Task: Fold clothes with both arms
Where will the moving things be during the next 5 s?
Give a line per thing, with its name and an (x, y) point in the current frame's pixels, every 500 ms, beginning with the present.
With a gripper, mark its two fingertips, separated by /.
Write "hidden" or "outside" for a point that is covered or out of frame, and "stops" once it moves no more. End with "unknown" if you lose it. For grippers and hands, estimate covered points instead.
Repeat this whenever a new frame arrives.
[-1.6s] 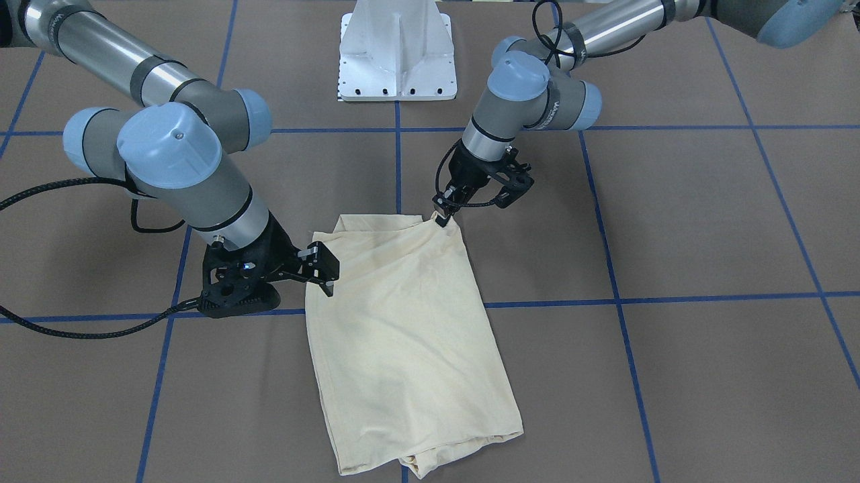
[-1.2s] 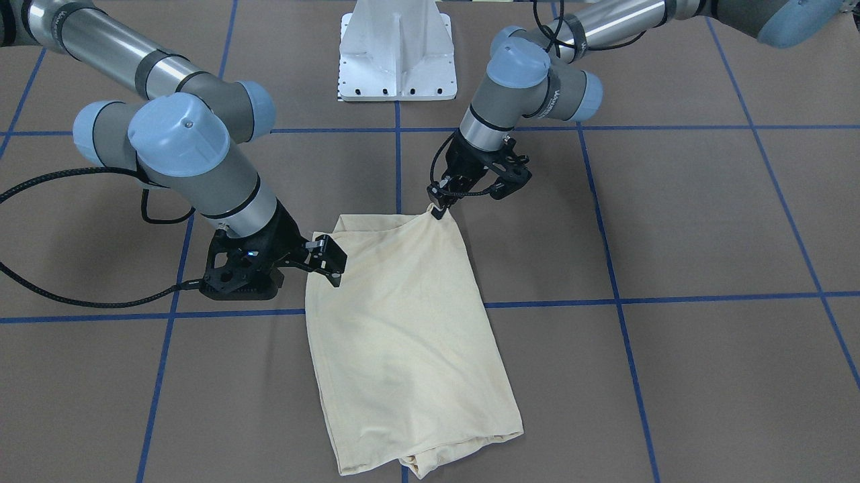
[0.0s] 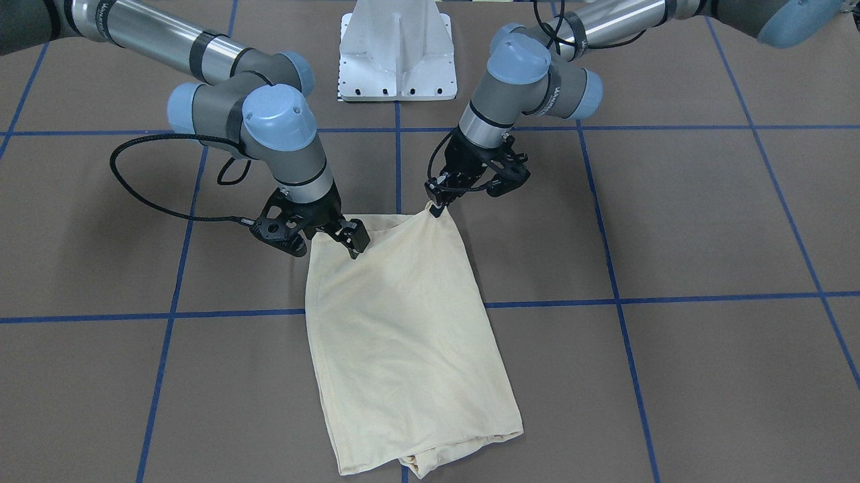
robot's right gripper: (355, 255)/(314, 238) (351, 247)/(315, 223) (355, 239)/(320, 215) (359, 237)/(323, 214) (361, 239)/(324, 216) (362, 242)/(325, 220) (364, 241)/(327, 220) (362, 239)/(333, 223) stops

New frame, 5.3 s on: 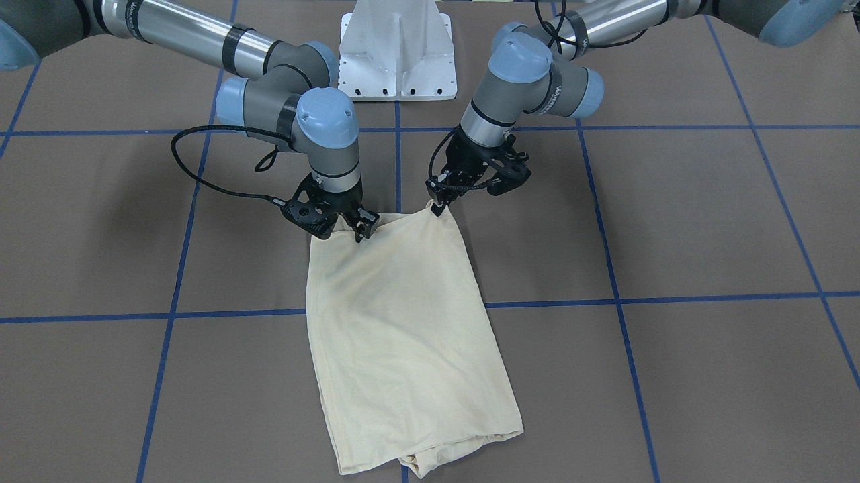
cream cloth garment: (404, 343) (404, 343) (404, 343) (401, 333) (396, 304) (392, 257) (393, 238) (395, 244) (397, 251) (403, 266) (406, 273)
robot's left gripper: (437, 213)/(435, 214) (437, 213)/(435, 214) (437, 214)/(435, 214) (437, 213)/(436, 214) (434, 201)/(432, 201) (415, 140)/(414, 140) (410, 123)/(408, 123) (421, 140)/(419, 140) (440, 165)/(439, 165) (458, 211)/(456, 211) (459, 240)/(457, 240)
robot's right gripper: (359, 238)/(334, 224) (356, 237)/(341, 229) (348, 234)/(347, 234) (348, 224)/(348, 224) (339, 190)/(339, 190) (350, 156)/(349, 156) (341, 134)/(341, 134) (337, 159)/(337, 159) (332, 206)/(332, 206) (349, 271)/(349, 271) (365, 298)/(364, 298)

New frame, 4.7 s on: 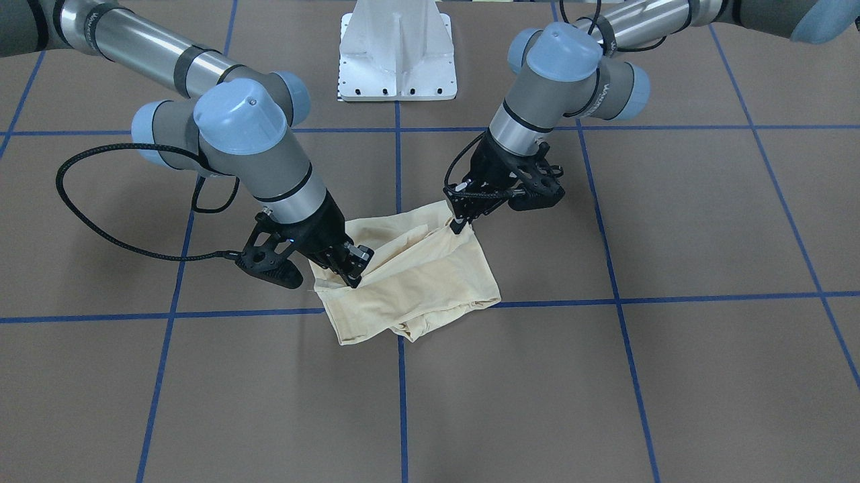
robot's left gripper: (457, 230)/(455, 230) (460, 242)/(458, 242) (462, 244)/(460, 245) (463, 249)/(461, 249) (464, 250)/(461, 250) (495, 251)/(458, 259) (535, 262)/(493, 268) (571, 274)/(528, 279) (580, 275)/(537, 282) (586, 278)/(543, 284) (605, 286)/(561, 293)
robot's right gripper: (356, 284)/(355, 283) (364, 305)/(364, 305) (364, 308)/(364, 308) (370, 303)/(370, 303) (378, 304)/(372, 301) (394, 310)/(355, 297) (409, 284)/(361, 279) (416, 249)/(369, 258) (426, 260)/(380, 271) (440, 296)/(392, 305) (441, 333)/(390, 342)

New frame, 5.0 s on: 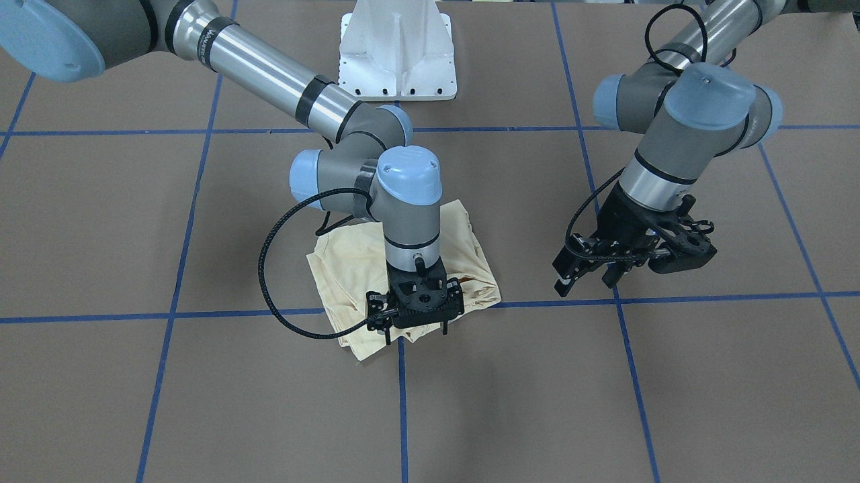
robot's left gripper: (605, 286)/(561, 293) (674, 304)/(622, 304) (813, 317)/(752, 309) outside/(804, 316) outside/(824, 311) outside outside outside outside stops
robot's right gripper: (441, 333)/(390, 343) (400, 362)/(341, 373) (227, 385)/(156, 394) (85, 357)/(16, 363) outside outside outside outside outside outside outside

